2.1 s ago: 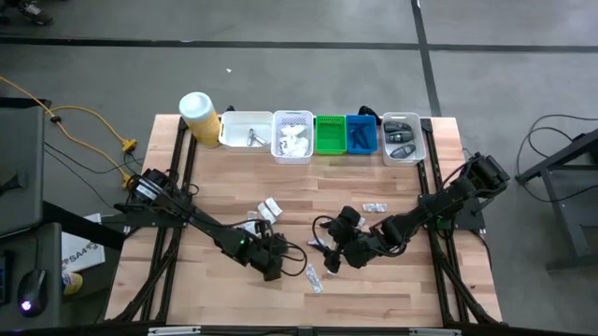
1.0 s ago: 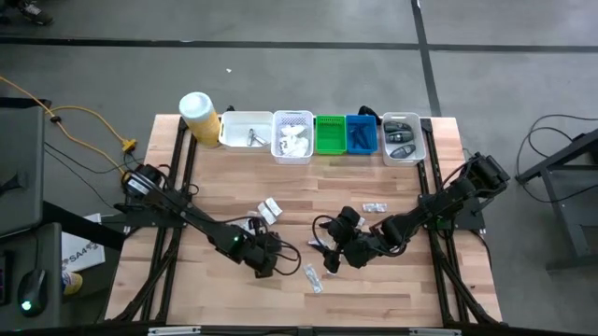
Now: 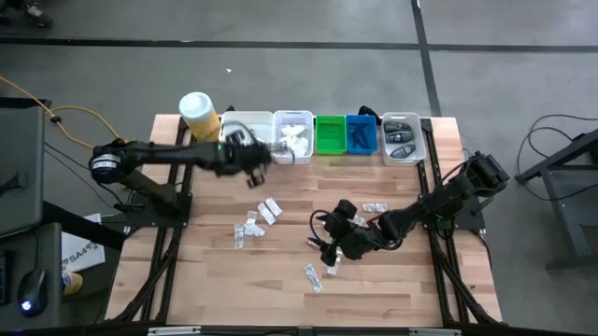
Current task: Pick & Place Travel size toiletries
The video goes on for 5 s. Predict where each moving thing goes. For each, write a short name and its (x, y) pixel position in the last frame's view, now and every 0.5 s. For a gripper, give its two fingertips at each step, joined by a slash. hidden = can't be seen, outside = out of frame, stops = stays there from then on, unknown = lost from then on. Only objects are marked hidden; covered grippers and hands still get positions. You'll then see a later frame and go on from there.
silver nail clipper: (278, 147) (250, 130) hidden hidden hidden hidden (247, 136) stops
small white sachet: (375, 207) (375, 207) (375, 207) hidden hidden hidden hidden hidden hidden (345, 189) (344, 156)
robot's left gripper: (253, 154)/(254, 157) (245, 127)/(247, 129) (244, 124)/(250, 132) (250, 116)/(255, 123) (270, 132)/(272, 138) (271, 153)/(273, 160) (266, 158)/(267, 164) (265, 159)/(266, 165) stops
robot's right gripper: (309, 237)/(317, 218) (309, 225)/(317, 208) (315, 218)/(326, 203) (338, 207)/(353, 197) (363, 198)/(382, 197) (366, 200)/(384, 201) (368, 205)/(385, 206) (369, 207)/(379, 208) (373, 208)/(373, 208) (340, 173)/(340, 173) (334, 139)/(335, 139)

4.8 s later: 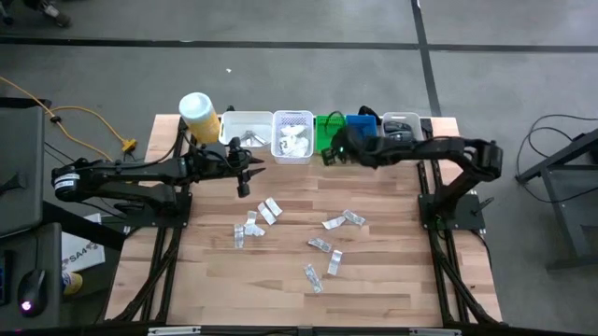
small white sachet: (344, 156) hidden hidden (326, 144) stops
robot's right gripper: (337, 144)/(338, 144) (333, 140)/(334, 140) (331, 143)/(339, 140) (348, 179)/(355, 178) (347, 212)/(355, 213) (353, 216)/(364, 218) (357, 220)/(367, 222) (353, 217)/(363, 220) (352, 218)/(360, 220) (354, 219)/(357, 220) (357, 218)/(357, 218)

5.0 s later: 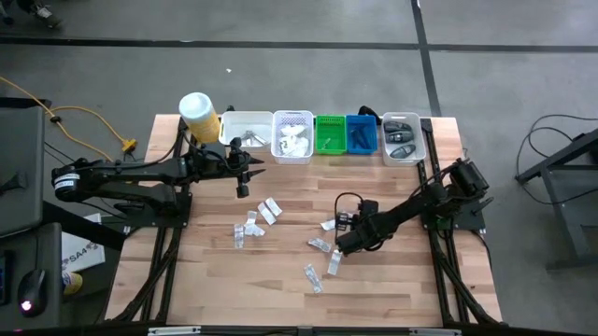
small white sachet: (351, 217) (344, 185) (338, 153) (333, 133) (332, 137) stops
robot's right gripper: (357, 218)/(357, 218) (352, 182)/(353, 182) (343, 129)/(343, 129) (338, 131)/(338, 131) (331, 139)/(339, 137) (329, 187)/(335, 182) (331, 210)/(338, 207) (338, 218)/(346, 217) (338, 221)/(346, 221) (344, 223)/(346, 223) (341, 213)/(341, 213)

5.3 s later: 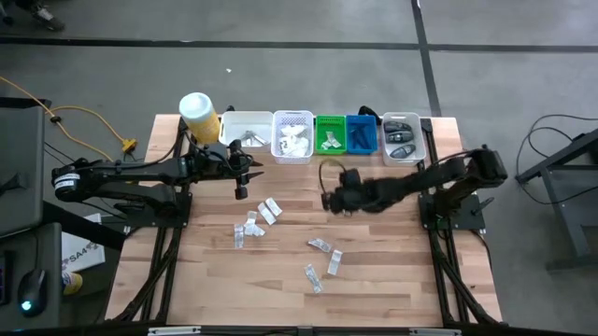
small white sachet: (320, 245) (320, 245) (320, 245) (320, 245) (320, 245) (320, 245) (320, 245) (320, 245) (319, 234) (321, 199) (328, 152)
robot's right gripper: (336, 188)/(336, 188) (334, 136)/(334, 136) (337, 125)/(338, 125) (333, 143)/(340, 139) (341, 209)/(346, 201) (338, 239)/(336, 228) (333, 248)/(328, 239) (330, 250)/(325, 242) (326, 245)/(326, 245) (321, 197)/(321, 197) (329, 157)/(329, 157)

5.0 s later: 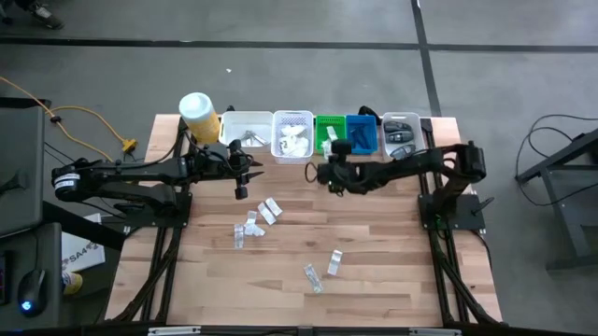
robot's right gripper: (329, 157)/(329, 157) (334, 142)/(334, 138) (329, 154)/(334, 145) (329, 220)/(332, 212) (335, 259)/(339, 245) (333, 262)/(337, 248) (335, 263)/(337, 252) (334, 257)/(334, 256) (322, 229)/(322, 229) (329, 162)/(329, 162) (333, 140)/(333, 140)

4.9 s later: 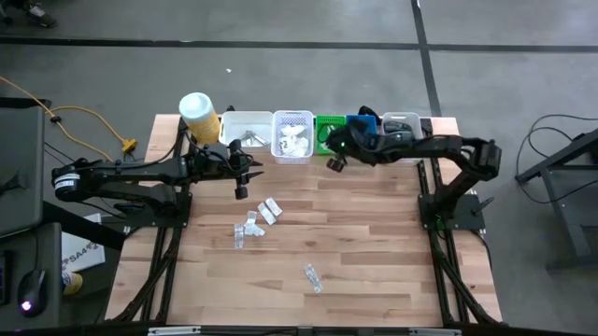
small white sachet: (313, 278) (313, 278) (313, 278) (313, 278) (313, 278) (313, 278) (313, 278) (315, 276) (317, 264) (320, 231) (324, 198)
robot's right gripper: (333, 140)/(333, 140) (333, 135)/(335, 129) (326, 142)/(333, 133) (317, 211)/(317, 200) (312, 263)/(306, 247) (314, 285)/(307, 269) (318, 282)/(311, 267) (319, 276)/(317, 269) (317, 271)/(317, 271) (315, 252)/(315, 252) (324, 205)/(324, 205)

